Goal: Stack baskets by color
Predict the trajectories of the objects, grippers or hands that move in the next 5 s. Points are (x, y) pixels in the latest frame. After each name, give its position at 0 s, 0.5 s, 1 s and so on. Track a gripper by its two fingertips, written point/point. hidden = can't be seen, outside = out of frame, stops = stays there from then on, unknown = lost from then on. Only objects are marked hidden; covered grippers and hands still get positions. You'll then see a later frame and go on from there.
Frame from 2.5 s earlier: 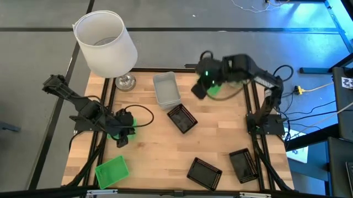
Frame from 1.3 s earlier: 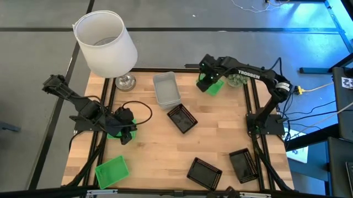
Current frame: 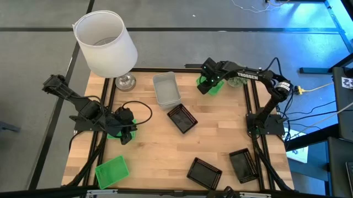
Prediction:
green plastic basket: (210, 85) (210, 84) (210, 83) (207, 81) (194, 82) (171, 105) (168, 110) (170, 110) stops
green plastic basket: (122, 129) (122, 129) (122, 129) (122, 129) (122, 129) (122, 129) (122, 128) (123, 129) (126, 131) (132, 134) (137, 135)
robot's left gripper: (137, 127)/(137, 130) (137, 127)/(137, 130) (137, 127)/(137, 129) (137, 127)/(137, 129) (137, 127)/(137, 129) (137, 126)/(137, 128) (129, 126)/(129, 129) (127, 127)/(128, 129) (130, 133)/(132, 135) (144, 136)/(145, 138) (147, 131)/(148, 133)
robot's right gripper: (205, 87)/(207, 86) (208, 91)/(210, 89) (208, 94)/(210, 92) (207, 91)/(207, 91) (199, 92)/(199, 92) (177, 121)/(177, 121) (173, 126)/(173, 126) (176, 125)/(176, 125) stops

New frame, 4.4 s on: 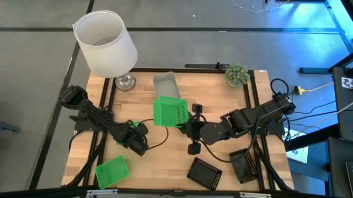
green plastic basket: (170, 112) (171, 111) (159, 119) (146, 127) (134, 134) (138, 132) (140, 130) (140, 132) (142, 132) stops
green plastic basket: (131, 133) (137, 135) (138, 135) (139, 135) (140, 135) (140, 135) (140, 135) (141, 134) stops
robot's left gripper: (141, 136)/(142, 138) (148, 132)/(149, 135) (140, 127)/(140, 130) (126, 118)/(126, 121) (122, 105)/(122, 107) (122, 105)/(122, 107) (122, 105)/(122, 107) (122, 105)/(122, 107) (122, 105)/(122, 107) (121, 109)/(121, 111) (118, 136)/(117, 139)
robot's right gripper: (177, 126)/(177, 126) (177, 126)/(177, 126) (166, 126)/(166, 126) (152, 134)/(152, 134) (144, 143)/(144, 143) (148, 140)/(148, 140) (148, 137)/(148, 137) (152, 137)/(152, 137) (154, 136)/(153, 135) (150, 133)/(149, 131) (151, 138)/(150, 135)

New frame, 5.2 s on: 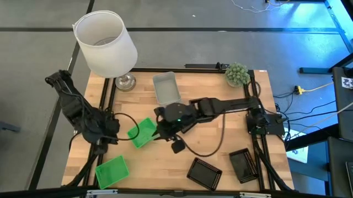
green plastic basket: (112, 172) (112, 172) (112, 172) (112, 172) (112, 172) (113, 168) (124, 149) (137, 135) (140, 134) stops
robot's left gripper: (118, 141)/(117, 144) (115, 151)/(115, 151) (115, 154)/(116, 158) (117, 156)/(118, 160) (118, 156)/(119, 160) (120, 155)/(120, 155) (128, 137)/(128, 137) (141, 116)/(141, 116) (144, 121)/(144, 121) (143, 122)/(144, 124) (143, 119)/(144, 121)
robot's right gripper: (154, 140)/(153, 137) (160, 147)/(158, 143) (162, 152)/(160, 149) (163, 155)/(161, 152) (162, 155)/(161, 152) (166, 153)/(164, 149) (176, 138)/(174, 135) (175, 126)/(174, 123) (176, 124)/(175, 120) (177, 124)/(176, 121) (182, 126)/(181, 123)

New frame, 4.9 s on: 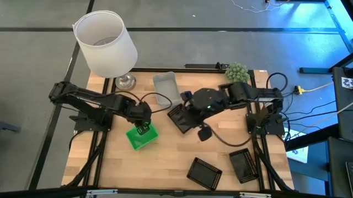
black plastic basket: (204, 174) (204, 174) (204, 174) (204, 174) (204, 174) (204, 174) (204, 174) (201, 169) (193, 158) (183, 132) (186, 132)
robot's right gripper: (179, 125)/(178, 122) (194, 127)/(192, 124) (197, 130)/(196, 127) (210, 144)/(209, 141) (214, 149)/(214, 146) (210, 155)/(210, 152) (205, 164)/(206, 161) (203, 164)/(204, 160) (196, 155)/(196, 155) (179, 113)/(179, 113) (183, 106)/(183, 106)

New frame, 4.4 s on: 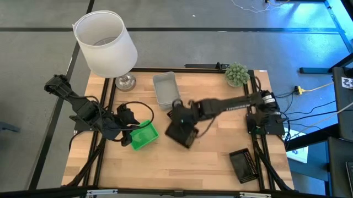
black plastic basket: (182, 118) (185, 123) (187, 128) (189, 132) (189, 136) stops
black plastic basket: (182, 133) (185, 132) (188, 132) (190, 134) (189, 136) stops
robot's right gripper: (180, 122)/(180, 122) (182, 104)/(182, 104) (187, 114)/(187, 114) (189, 124)/(189, 124) (189, 127)/(189, 125) (202, 128)/(203, 126) (230, 147)/(229, 145) (233, 151)/(233, 151) (233, 152)/(232, 150) stops

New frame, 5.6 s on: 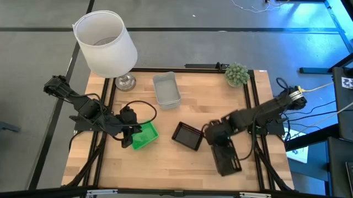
black plastic basket: (226, 157) (200, 132) (191, 132) (191, 132) (191, 133) (190, 135) (189, 135) stops
robot's right gripper: (216, 146)/(216, 146) (189, 122)/(189, 122) (180, 127)/(180, 127) (182, 128)/(182, 128) (182, 129)/(181, 128) (183, 129)/(181, 127) (181, 132)/(180, 131) (179, 130)/(178, 129) (178, 131)/(177, 130) (174, 128)/(173, 127) (180, 122)/(180, 122)

